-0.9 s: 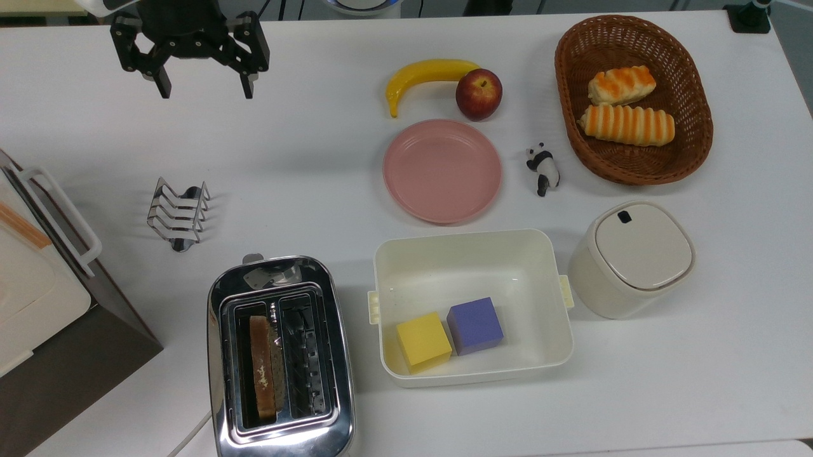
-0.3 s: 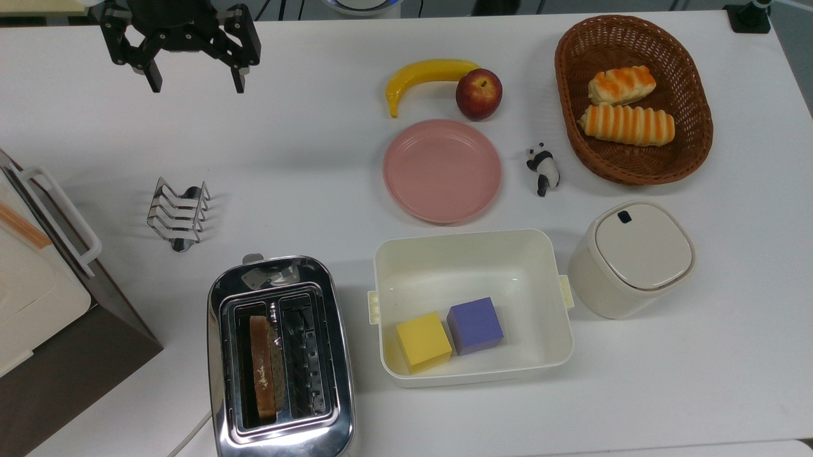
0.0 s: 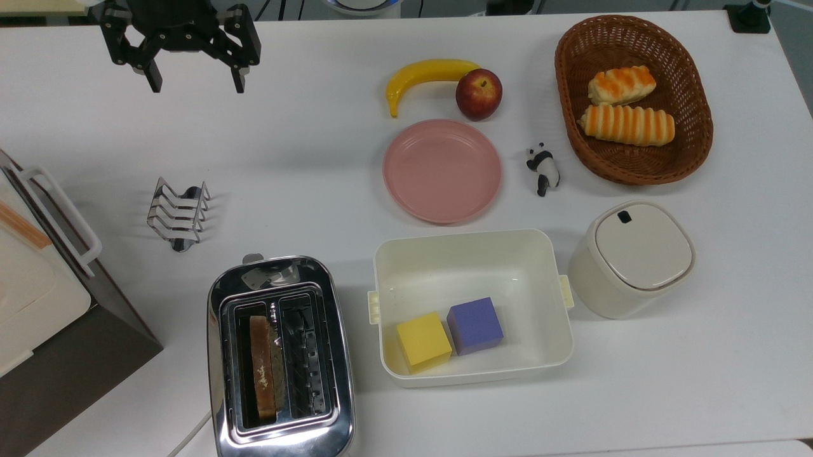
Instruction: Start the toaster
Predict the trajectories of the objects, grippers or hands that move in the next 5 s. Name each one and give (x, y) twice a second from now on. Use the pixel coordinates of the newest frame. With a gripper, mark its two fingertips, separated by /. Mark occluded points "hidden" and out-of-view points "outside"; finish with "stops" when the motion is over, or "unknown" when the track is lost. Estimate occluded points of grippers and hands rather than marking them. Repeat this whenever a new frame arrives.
gripper: (162, 88)/(238, 88) (162, 88)/(238, 88) (162, 88)/(238, 89) (162, 88)/(238, 89) (165, 89)/(241, 89) (178, 94)/(247, 94) (218, 104)/(220, 104) (224, 122)/(225, 122) (228, 197)/(229, 197) (241, 234)/(242, 234) (256, 261)/(257, 261)

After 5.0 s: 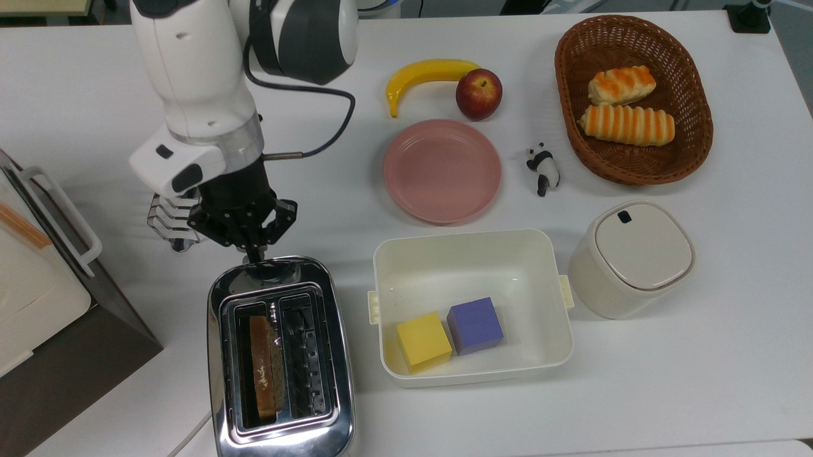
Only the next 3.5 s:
gripper: (258, 263)/(258, 263) (261, 267)/(261, 267) (265, 273)/(265, 273) (268, 280)/(269, 280) (247, 276)/(247, 276) (227, 247)/(228, 247) (224, 180)/(227, 180) (202, 142)/(241, 140)

